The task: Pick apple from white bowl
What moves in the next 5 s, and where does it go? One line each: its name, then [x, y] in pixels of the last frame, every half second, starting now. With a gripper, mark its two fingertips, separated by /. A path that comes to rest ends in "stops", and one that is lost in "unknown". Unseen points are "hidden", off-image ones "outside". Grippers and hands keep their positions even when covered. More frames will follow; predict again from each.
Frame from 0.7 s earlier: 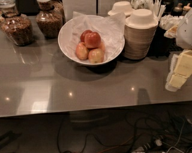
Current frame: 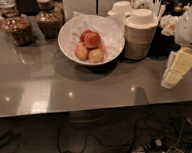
robot gripper with yellow fingers: [166, 85]/[163, 32] [143, 72]/[146, 26] [121, 60]/[130, 20] [109, 51]/[121, 16] [108, 51]/[120, 16] [100, 51]/[113, 18] [92, 51]/[106, 19] [89, 51]/[101, 25] [87, 51]/[98, 28] [86, 50]/[96, 30] [86, 47]/[94, 33]

